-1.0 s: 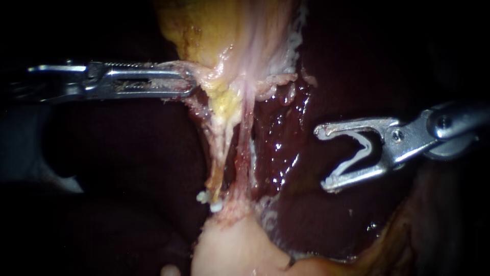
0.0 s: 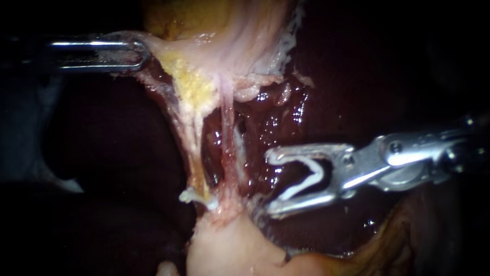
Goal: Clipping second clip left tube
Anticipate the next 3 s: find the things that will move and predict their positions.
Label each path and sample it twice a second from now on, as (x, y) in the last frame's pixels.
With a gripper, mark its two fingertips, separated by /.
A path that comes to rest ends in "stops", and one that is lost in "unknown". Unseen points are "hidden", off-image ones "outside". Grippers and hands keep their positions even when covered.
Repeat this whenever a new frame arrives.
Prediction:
white surgical clip: (302, 177) (247, 184) (233, 172) (198, 183) (187, 211) (178, 214) (169, 212)
small whitish locked clip: (199, 199) (199, 199) (197, 196) (197, 197) (187, 213) hidden hidden
right gripper: (267, 156)/(268, 211) (220, 166)/(215, 211) (206, 156)/(201, 199) (172, 168)/(169, 213) (160, 194)/(157, 241) (151, 203)/(149, 234) (143, 208)/(141, 219)

